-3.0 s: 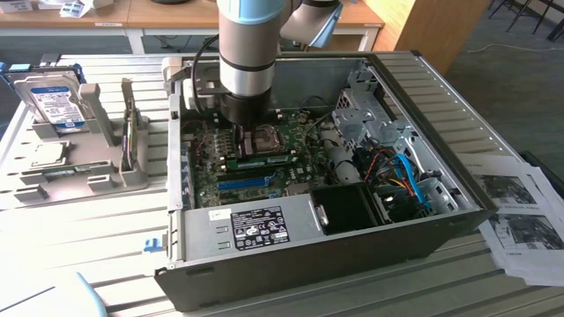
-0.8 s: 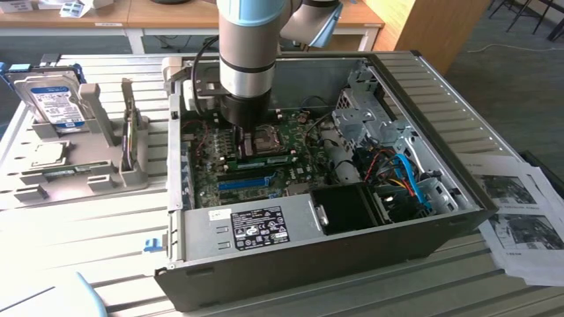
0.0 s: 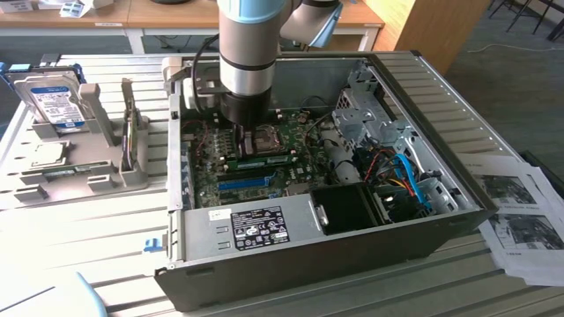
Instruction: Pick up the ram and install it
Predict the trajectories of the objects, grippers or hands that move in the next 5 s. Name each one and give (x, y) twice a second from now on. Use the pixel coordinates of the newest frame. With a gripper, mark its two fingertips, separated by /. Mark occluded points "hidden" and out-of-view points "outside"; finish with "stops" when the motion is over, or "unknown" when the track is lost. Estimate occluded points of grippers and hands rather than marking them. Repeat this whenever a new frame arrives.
robot gripper: (238, 159)/(238, 157) (238, 157)/(238, 155) (237, 155)/(237, 152) (237, 152)/(237, 150) (236, 149)/(236, 147) (236, 146)/(236, 143) (236, 142)/(236, 139) (236, 137)/(236, 135) (236, 133)/(236, 130) (236, 129)/(236, 127) (236, 126)/(236, 124)

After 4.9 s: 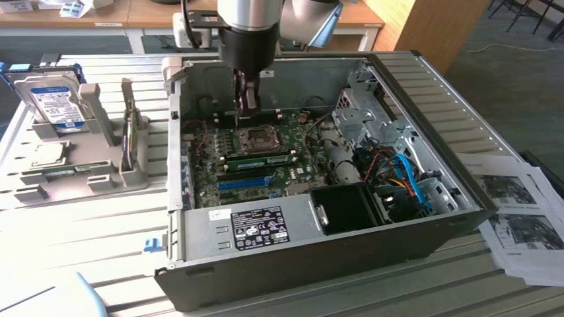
robot gripper: (236, 127)/(236, 124) (237, 125)/(237, 123) (238, 124)/(238, 122) (241, 124)/(241, 122) (248, 124)/(248, 121) (255, 123)/(255, 120) (262, 122)/(262, 120) stops

